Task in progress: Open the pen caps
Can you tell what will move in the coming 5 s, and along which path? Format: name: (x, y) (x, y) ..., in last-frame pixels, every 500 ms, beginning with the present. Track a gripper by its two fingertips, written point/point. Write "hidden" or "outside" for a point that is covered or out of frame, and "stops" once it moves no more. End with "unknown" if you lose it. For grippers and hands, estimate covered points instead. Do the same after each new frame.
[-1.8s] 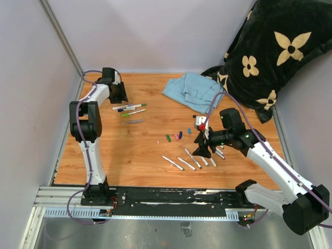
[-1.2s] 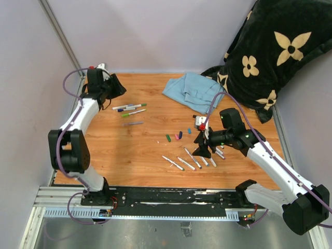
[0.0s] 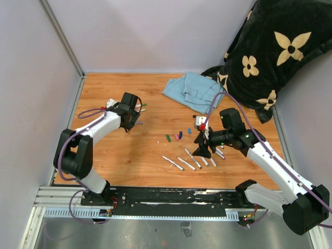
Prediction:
purple-grey pen: (133, 122) (133, 123) (133, 124) (134, 132) (135, 142) (135, 143) (136, 143) (141, 142) (147, 137) (155, 131) (164, 127)
translucent pen cap: hidden hidden (125, 124) hidden hidden hidden hidden hidden (150, 125) (153, 122) (162, 118)
robot's left gripper: (131, 125)/(136, 117) (131, 128)/(135, 121) (132, 127)/(135, 122) (134, 135)/(135, 134) (133, 145)/(135, 144) (134, 145)/(136, 144) (136, 144)/(136, 144) (139, 143)/(139, 143) (148, 137)/(148, 137) (156, 133)/(156, 133) (164, 130)/(164, 129)

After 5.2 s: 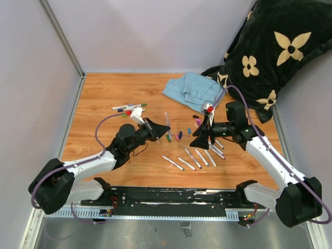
purple-grey pen: (169, 126) (184, 125) (189, 126) (188, 127) (189, 129) (188, 130) stops
translucent pen cap: (167, 116) (183, 116) (187, 116) (187, 118) (186, 120) (185, 122) (184, 123) stops
robot's left gripper: (169, 127)/(169, 127) (186, 128)/(186, 128) (191, 128)/(191, 128) (182, 124)/(189, 126) (164, 123)/(172, 126) (165, 126)/(171, 129) (165, 129)/(169, 132) (165, 130)/(169, 133) (165, 129)/(168, 132) (167, 127)/(171, 129) (179, 124)/(182, 125)
robot's right gripper: (190, 144)/(192, 135) (187, 141)/(190, 133) (188, 136)/(189, 135) (189, 136)/(189, 136) (189, 139)/(190, 139) (189, 141)/(189, 140) (189, 142)/(189, 141) stops

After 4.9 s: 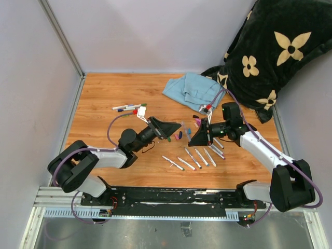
purple-grey pen: (187, 133) (187, 133) (188, 134) (191, 138) (185, 132) (179, 152) (171, 167) (170, 170) (169, 167) stops
translucent pen cap: (184, 125) (184, 125) (184, 126) (187, 129) (180, 119) (153, 103) (142, 127) hidden hidden hidden hidden
robot's left gripper: (177, 124)/(181, 125) (185, 125)/(187, 125) (186, 126)/(187, 126) (189, 128)/(189, 128) (182, 119)/(183, 119) (155, 101)/(155, 101) (142, 132)/(143, 132) (140, 141)/(141, 140) (141, 146)/(142, 145) stops
robot's right gripper: (188, 144)/(188, 143) (188, 144)/(188, 143) (188, 145)/(188, 142) (187, 141)/(187, 141) (182, 135)/(182, 135) (177, 154)/(177, 153) (167, 174)/(167, 173) (168, 174)/(169, 173) (168, 170)/(169, 169) (168, 168)/(170, 166) (167, 170)/(171, 165)

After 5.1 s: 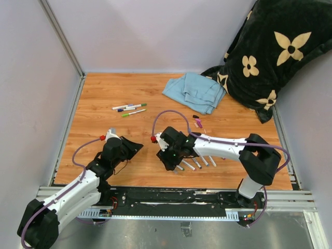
robot's left gripper: (141, 146)/(141, 145) (148, 148)/(149, 147) (152, 146)/(154, 145) (151, 147)/(153, 146) (149, 146)/(153, 144) (146, 141)/(152, 138) (142, 130)/(154, 128) (137, 125)/(154, 126) (136, 113)/(154, 118) (140, 106)/(157, 114) (137, 104)/(152, 113)
robot's right gripper: (167, 169)/(171, 162) (179, 150)/(181, 142) (184, 146)/(185, 138) (185, 145)/(187, 136) (186, 143)/(188, 135) (187, 143)/(189, 134) (187, 143)/(189, 134) (187, 142)/(189, 134) (188, 142)/(190, 133) stops

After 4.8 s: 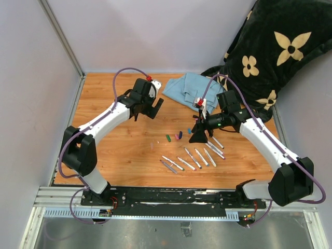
white pen with lime-green cap: hidden (134, 113) (134, 113) (134, 113) (134, 113) (133, 114) (135, 119) (136, 124) (137, 129) (143, 125) (163, 136)
robot's left gripper: (138, 104)/(154, 112) (136, 103)/(150, 110) (137, 108)/(143, 110) (141, 104)/(146, 107) (142, 109)/(146, 112) (142, 111)/(145, 113) (141, 115)/(143, 115) (136, 125)/(141, 126) (137, 127)/(138, 128) (143, 122)/(144, 122) (164, 134)/(165, 135)

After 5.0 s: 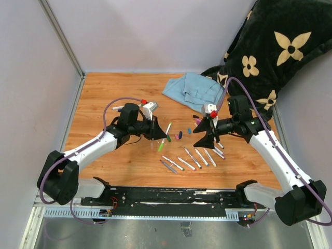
white pen with lime-green cap: (164, 137) (172, 149) (178, 158) (183, 160) (185, 162) (188, 161) (187, 153) (189, 142) (187, 135) (186, 131) (186, 131)
robot's left gripper: (166, 135)/(167, 136) (175, 149)/(176, 150) (179, 156)/(180, 156) (184, 160)/(184, 160) (186, 159)/(186, 159) (180, 147)/(183, 153) (165, 132)/(171, 143) (156, 128)/(160, 134) (159, 126)/(162, 132) (177, 125)/(179, 128) (182, 125)/(184, 127)
robot's right gripper: (194, 145)/(193, 132) (200, 152)/(196, 137) (199, 154)/(191, 140) (193, 156)/(186, 149) (189, 153)/(188, 152) (194, 155)/(193, 154) (195, 155)/(194, 153) (197, 147)/(197, 145) (193, 143)/(194, 142) (191, 143)/(191, 141) (190, 142)/(190, 141)

